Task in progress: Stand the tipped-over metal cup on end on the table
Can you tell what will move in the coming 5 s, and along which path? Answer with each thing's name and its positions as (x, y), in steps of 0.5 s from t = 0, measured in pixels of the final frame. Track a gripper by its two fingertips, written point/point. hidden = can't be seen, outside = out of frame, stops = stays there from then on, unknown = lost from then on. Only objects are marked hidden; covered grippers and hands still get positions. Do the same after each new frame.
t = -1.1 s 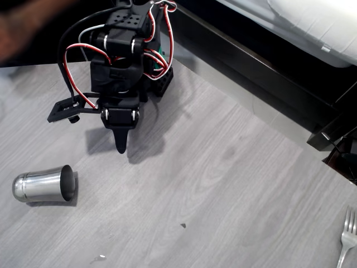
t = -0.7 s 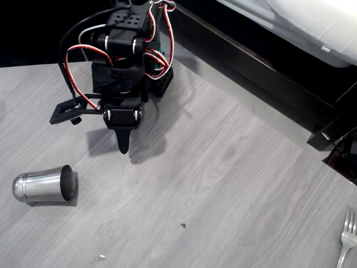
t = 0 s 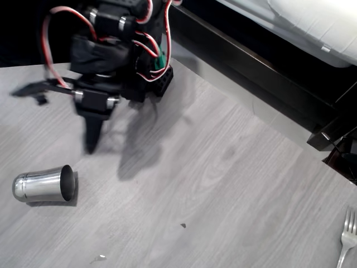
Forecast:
metal cup: (45, 184) (45, 184) (45, 184) (45, 184) (43, 185) (35, 187) (61, 198) (82, 214) (87, 228) (97, 232) (101, 236)
gripper: (94, 154)/(94, 155) (24, 172)/(19, 186) (26, 163)/(17, 193) (35, 168)/(28, 197) (36, 178)/(31, 200) (30, 181)/(25, 201) (63, 198)/(70, 218) (48, 216)/(69, 226) (64, 235)/(89, 241) (78, 240)/(101, 245) (81, 243)/(103, 248)

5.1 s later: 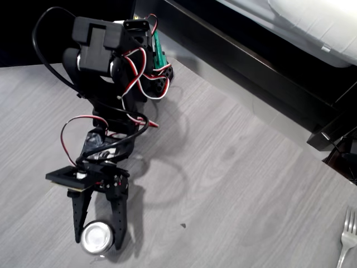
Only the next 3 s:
gripper: (80, 245)/(104, 250) (74, 246)/(108, 254) (6, 214)/(9, 215) (120, 172)/(120, 172) (128, 166)/(128, 166) (130, 156)/(130, 156) (132, 156)/(132, 156)

